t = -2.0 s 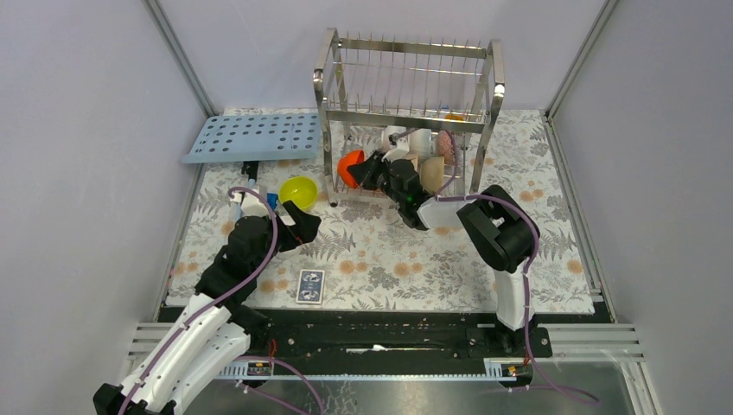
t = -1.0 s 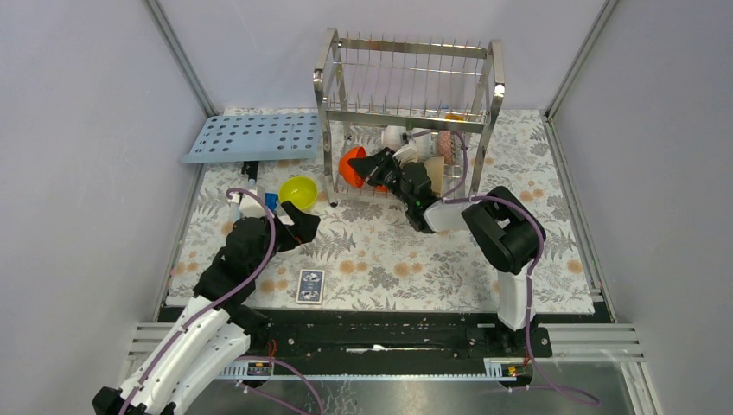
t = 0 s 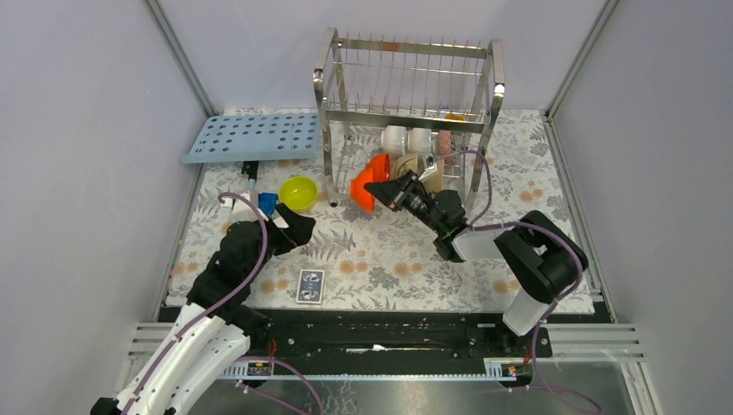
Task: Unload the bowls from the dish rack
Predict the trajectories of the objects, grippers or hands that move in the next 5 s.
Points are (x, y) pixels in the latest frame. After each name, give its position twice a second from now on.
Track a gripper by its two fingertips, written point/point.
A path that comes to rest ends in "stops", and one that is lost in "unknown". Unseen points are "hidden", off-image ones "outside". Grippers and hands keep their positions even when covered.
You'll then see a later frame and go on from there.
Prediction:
orange bowl: (368, 188) (381, 218) (394, 247) (404, 273) (405, 283) (403, 284) (402, 284) (398, 278) (383, 256) (366, 249) (360, 254)
robot's left gripper: (287, 228)/(313, 219) (273, 217)/(300, 203) (300, 209)/(327, 208) (346, 248)/(372, 260) (362, 250)/(390, 265) (373, 265)/(389, 276) (381, 274)/(385, 276) (379, 274)/(379, 274) (360, 247)/(360, 247) (345, 247)/(345, 247) (340, 257)/(340, 257)
robot's right gripper: (366, 184)/(366, 184) (386, 230)/(387, 229) (381, 284)/(381, 283) (395, 300)/(396, 300) (400, 310)/(400, 310) (397, 311)/(397, 311) (395, 311)/(395, 311) (387, 324)/(393, 293) (379, 286)/(408, 258) (385, 241)/(413, 237) (383, 249)/(401, 248)

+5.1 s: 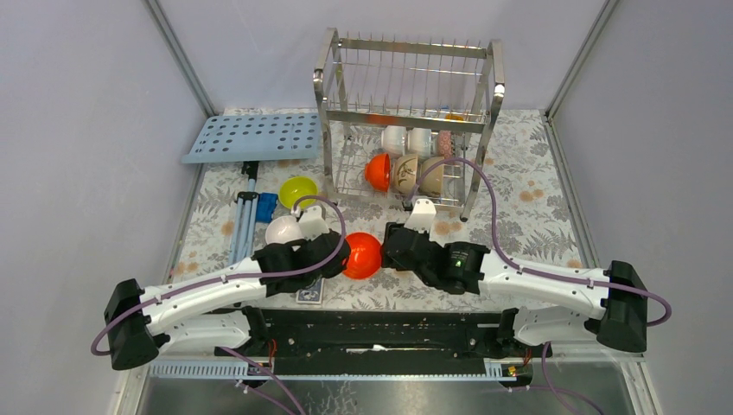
orange bowl: (360, 255) (360, 257) (361, 259) (377, 265) (429, 252) (493, 227) (521, 205) (525, 180) (528, 166) stops
robot's left gripper: (340, 258)/(340, 258) (340, 259)/(340, 259) (340, 261)/(340, 261) (330, 261)/(361, 255) stops
robot's right gripper: (382, 249)/(401, 248) (381, 255)/(387, 255) (379, 257)/(381, 257) (396, 261)/(396, 261) (461, 261)/(461, 261) (517, 241)/(517, 241) (537, 188)/(537, 188) (547, 183)/(547, 183) (538, 182)/(538, 182) (532, 181)/(537, 187) (536, 155)/(553, 177)

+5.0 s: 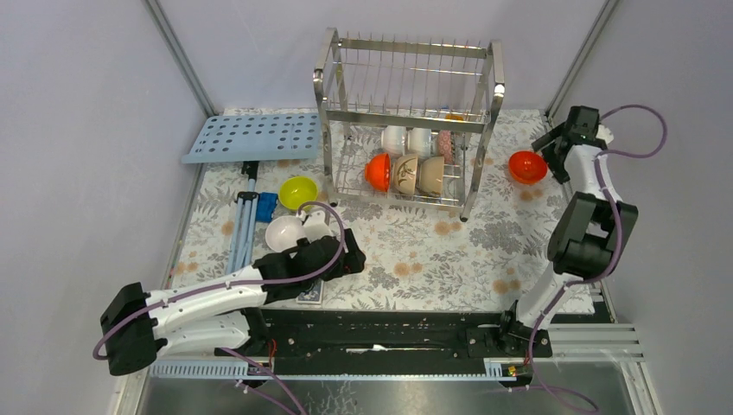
robot's left gripper: (333, 261)/(364, 255) (338, 245)/(369, 243) (330, 229)/(363, 233) (324, 229)/(358, 231) (319, 232)/(352, 234) (312, 234)/(345, 235) stops
robot's right gripper: (537, 152)/(554, 175) (523, 170)/(540, 195) (451, 223)/(470, 224) (400, 242)/(423, 234) (378, 213)/(404, 208) (380, 191)/(397, 192) (383, 176)/(395, 178) (376, 173)/(384, 174) (376, 174)/(382, 175) (374, 171)/(377, 172) (373, 169)/(374, 169)

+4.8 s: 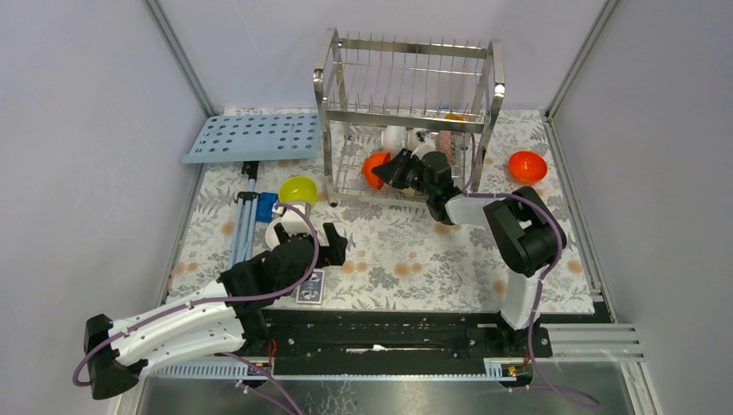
orange bowl: (376, 171) (370, 173) (365, 170) (368, 181) (375, 200) (397, 223) (414, 243) (403, 255) (406, 278) (411, 296) (409, 298)
robot's left gripper: (313, 238)/(345, 239) (313, 239)/(345, 239) (313, 239)/(345, 238) (313, 238)/(345, 237) (313, 236)/(345, 236) (313, 229)/(346, 229) (327, 199)/(362, 205) (330, 194)/(365, 207) (361, 222)/(389, 245) (377, 256)/(399, 284) (383, 272)/(394, 287)
robot's right gripper: (373, 170)/(375, 170) (368, 168)/(369, 168) (366, 163)/(366, 163) (367, 170)/(367, 170) (376, 190)/(377, 190) (394, 224)/(394, 224) (412, 240)/(413, 239) (388, 282)/(388, 280) (407, 321)/(407, 319) stops

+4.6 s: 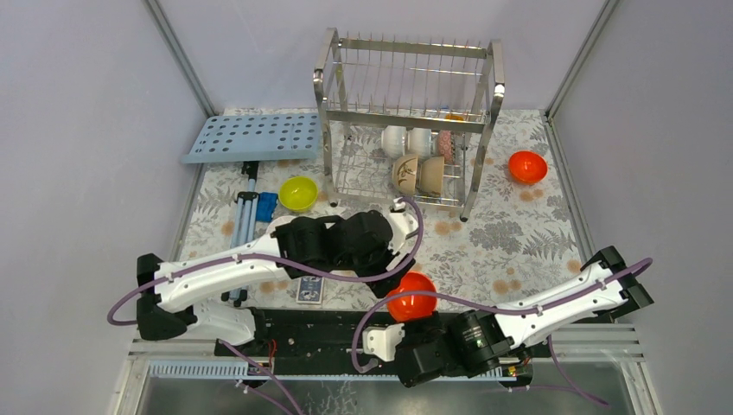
orange bowl: (411, 297) (409, 298) (407, 299) (402, 300) (398, 300) (379, 257) (365, 247) (364, 251) (364, 255) (369, 259) (374, 263)
robot's left gripper: (378, 258)/(398, 285) (385, 273)/(393, 285) (386, 277)/(393, 286) (391, 283)/(391, 283) (385, 283)/(385, 283) (359, 248)/(360, 248) (345, 248)/(345, 248) (343, 257)/(343, 257) (345, 259)/(345, 259) (351, 259)/(351, 259) (351, 260)/(353, 259)
robot's right gripper: (411, 321)/(411, 320) (408, 323)/(408, 321) (406, 323)/(406, 322) (401, 325)/(401, 323) (397, 339)/(399, 313) (376, 319)/(399, 294) (392, 236)/(409, 236) (383, 251)/(400, 251) (386, 254)/(395, 254) (389, 257)/(394, 258) (393, 257)/(394, 257)

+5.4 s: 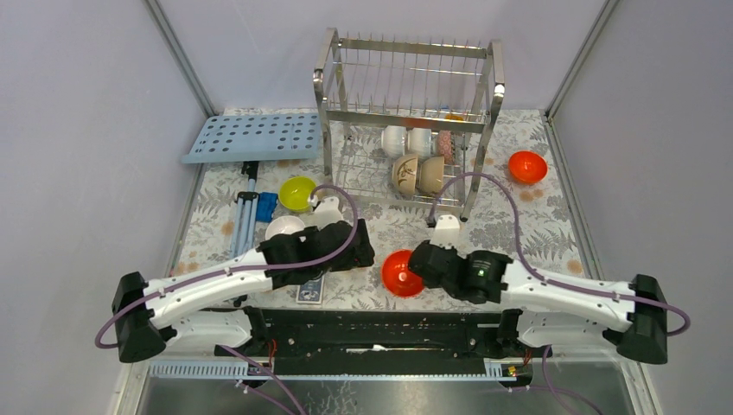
orange bowl: (403, 273) (447, 252) (500, 228) (516, 193) (531, 156) (533, 145) (531, 150) (529, 156) (527, 158) (528, 158) (532, 153)
robot's right gripper: (425, 269)/(427, 269) (472, 253)/(474, 254) (521, 241)/(522, 242) (541, 200)/(543, 202) (550, 170)/(551, 172) (542, 161)/(543, 162) (543, 165)/(543, 166) (539, 172)/(540, 173) (538, 174)/(539, 175) (538, 174)/(539, 175) (544, 167)/(545, 168)

